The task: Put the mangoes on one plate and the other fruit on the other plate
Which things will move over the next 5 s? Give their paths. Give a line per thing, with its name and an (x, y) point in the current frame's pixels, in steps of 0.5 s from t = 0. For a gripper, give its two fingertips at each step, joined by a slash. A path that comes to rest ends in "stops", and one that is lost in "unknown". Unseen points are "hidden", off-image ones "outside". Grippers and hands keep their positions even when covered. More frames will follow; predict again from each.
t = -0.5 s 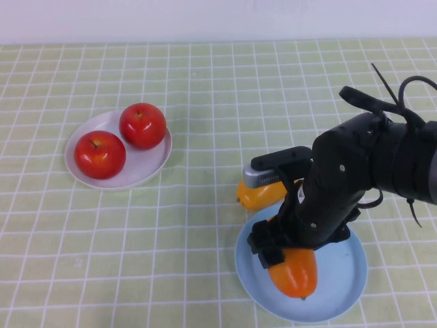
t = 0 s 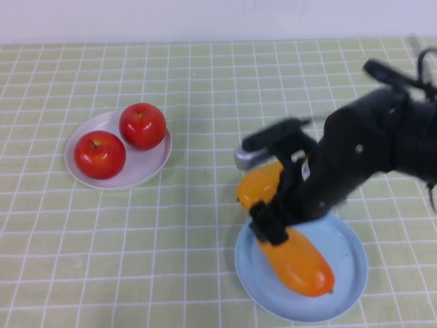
red-tinged orange mango: (295, 260) (299, 257) (303, 254) (307, 251) stops
yellow-orange mango: (272, 183) (269, 182) (267, 181) (265, 180) (254, 174) (256, 162) (277, 219) (282, 244) (287, 269) (291, 289) (290, 289)
robot's right gripper: (262, 239)/(301, 217) (274, 180)/(277, 133) (291, 189)/(284, 150) (272, 192)/(266, 157) (257, 196)/(255, 164) (252, 152)/(262, 119) (270, 260)/(285, 225) (277, 314)/(290, 278) (281, 300)/(296, 264) (281, 300)/(302, 260) (293, 267)/(300, 255)

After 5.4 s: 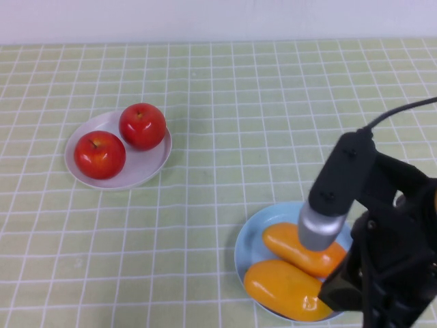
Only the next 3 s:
robot's right gripper: (328, 292)/(328, 292) (329, 271)/(329, 271) (436, 166)/(436, 166) outside outside outside outside

